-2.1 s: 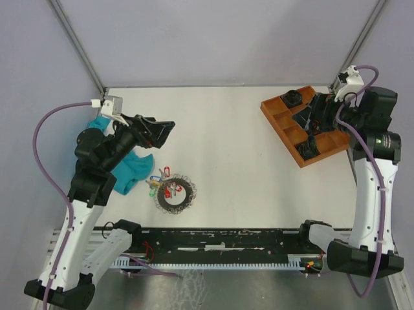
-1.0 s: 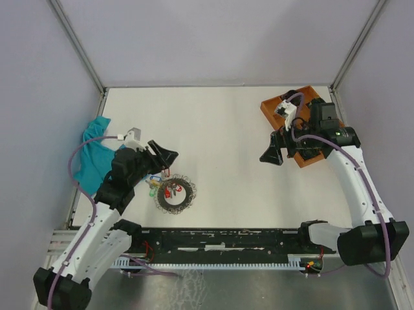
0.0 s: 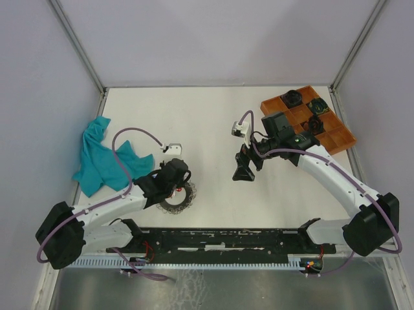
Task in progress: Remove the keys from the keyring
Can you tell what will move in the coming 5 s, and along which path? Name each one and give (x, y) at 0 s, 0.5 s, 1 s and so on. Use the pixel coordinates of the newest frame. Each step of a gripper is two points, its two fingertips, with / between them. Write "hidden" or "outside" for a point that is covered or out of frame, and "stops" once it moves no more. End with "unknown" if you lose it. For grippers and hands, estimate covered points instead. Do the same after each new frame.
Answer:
large metal keyring with tagged keys: (173, 192) (173, 192) (173, 192) (175, 192) (191, 187) (219, 171) stops
robot's left gripper: (177, 175)/(181, 175) (179, 176)/(183, 176) (180, 176)/(182, 176) (183, 176)/(183, 176) (198, 164)/(198, 164) (216, 160)/(216, 160) (223, 160)/(223, 160) (227, 160)/(227, 160) (211, 166)/(218, 171) (205, 186)/(210, 198) (212, 187)/(217, 198)
robot's right gripper: (233, 178)/(239, 160) (233, 178)/(239, 161) (233, 179)/(238, 162) (232, 179)/(238, 163) (226, 180)/(231, 167) (224, 171)/(233, 158) (229, 172)/(237, 156) (232, 169)/(232, 168) (235, 179)/(235, 179) (241, 188)/(241, 188) (246, 180)/(246, 180)

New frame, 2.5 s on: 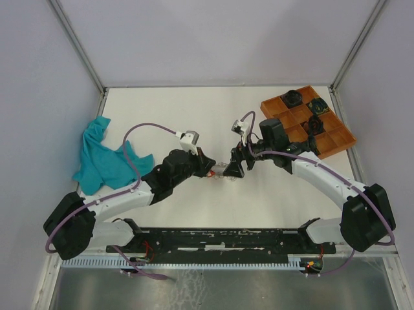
robot's left gripper: (214, 161)/(214, 161) (222, 159)/(222, 159) (227, 160)/(227, 160) (215, 161)/(221, 164) (204, 185)/(209, 197) (211, 190)/(216, 200) (213, 172)/(220, 189) (214, 167)/(222, 183) (224, 158)/(233, 173) (232, 157)/(239, 169) (239, 160)/(242, 166)
robot's right gripper: (223, 173)/(231, 160) (229, 171)/(238, 155) (231, 170)/(232, 165) (234, 176)/(234, 176) (240, 187)/(240, 187) (244, 185)/(244, 185) (257, 153)/(257, 153) (254, 140)/(254, 140) (253, 144)/(253, 144) stops

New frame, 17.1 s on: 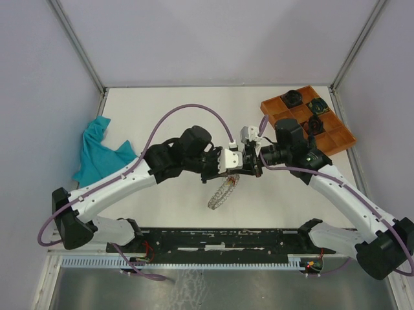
robot's left gripper: (228, 175)/(228, 175) (226, 171)/(227, 177) (216, 171)/(221, 183) (215, 169)/(219, 179) (221, 173)/(222, 177) (224, 177)/(224, 177) (218, 178)/(218, 178) (216, 171)/(216, 171) (215, 167)/(215, 167) (216, 170)/(216, 170) (217, 169)/(217, 169)
robot's right gripper: (229, 170)/(229, 170) (228, 170)/(228, 170) (227, 169)/(227, 169) (226, 169)/(226, 169) (226, 169)/(226, 169) (226, 170)/(226, 170) (228, 174)/(228, 172) (233, 177)/(231, 160) (224, 175)/(221, 158) (220, 171)/(218, 163) (219, 168)/(219, 168)

